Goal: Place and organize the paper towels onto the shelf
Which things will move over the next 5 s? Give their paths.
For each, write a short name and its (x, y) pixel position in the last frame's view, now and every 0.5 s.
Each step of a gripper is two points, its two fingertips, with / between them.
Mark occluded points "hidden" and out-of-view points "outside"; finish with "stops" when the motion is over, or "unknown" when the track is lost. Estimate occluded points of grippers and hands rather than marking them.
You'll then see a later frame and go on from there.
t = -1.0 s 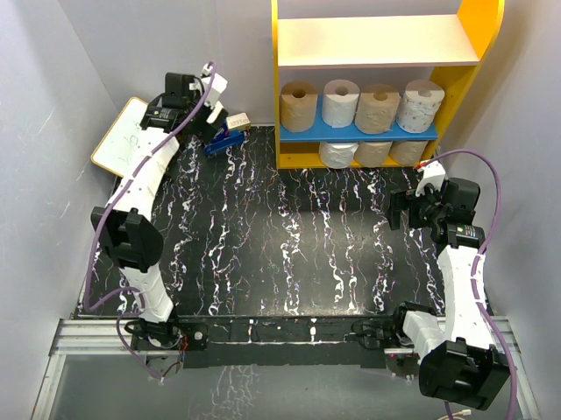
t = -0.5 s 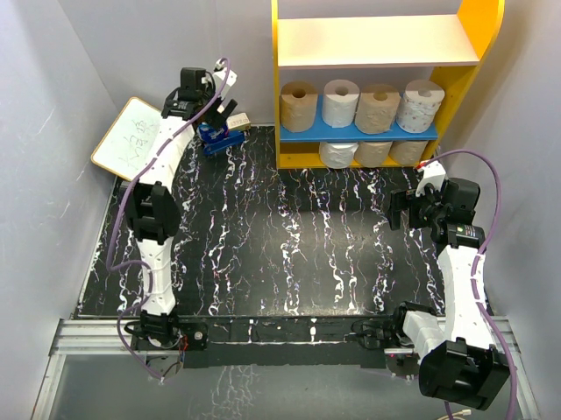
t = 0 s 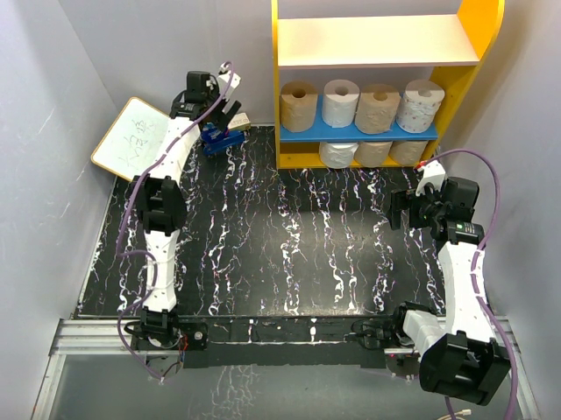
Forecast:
blue-wrapped paper roll: (211, 129) (211, 129) (211, 129) (211, 129) (210, 124) (226, 129) (278, 175) (297, 185) (301, 173) stops
robot's left gripper: (203, 102)/(226, 120) (206, 113)/(228, 129) (209, 114)/(226, 127) (216, 118)/(219, 120) (212, 112)/(215, 115) (236, 130)/(239, 135) (287, 163)/(288, 168) (303, 181)/(304, 185) (307, 170)/(308, 175) (308, 166)/(310, 170) (308, 163)/(309, 168)

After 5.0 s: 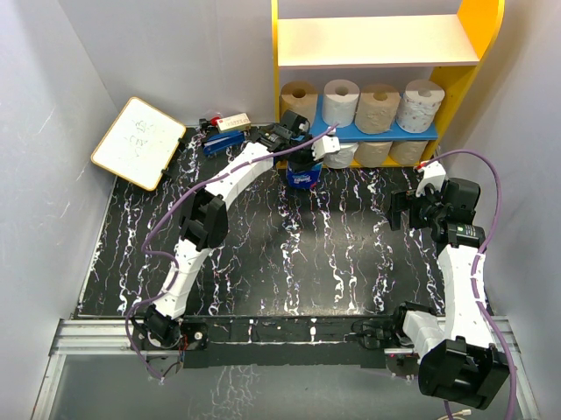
blue-wrapped paper roll: (303, 170) (303, 170) (298, 164) (296, 159) (296, 152) (297, 145) stops
robot's left gripper: (308, 163)/(309, 168) (308, 163)/(308, 168) (304, 158)/(305, 162) (301, 153)/(302, 157) (302, 142)/(305, 153) (304, 139)/(309, 160) (310, 124)/(317, 150) (297, 164)/(307, 191) (296, 158)/(306, 184) (288, 157)/(298, 182) (293, 149)/(304, 174)
robot's right gripper: (387, 213)/(420, 206) (387, 213)/(420, 206) (387, 213)/(420, 206) (387, 213)/(419, 206) (387, 214)/(419, 206) (387, 214)/(419, 207) (386, 214)/(418, 207) (386, 215)/(418, 208) (397, 207)/(433, 206) (401, 208)/(437, 208) (402, 207)/(438, 207)

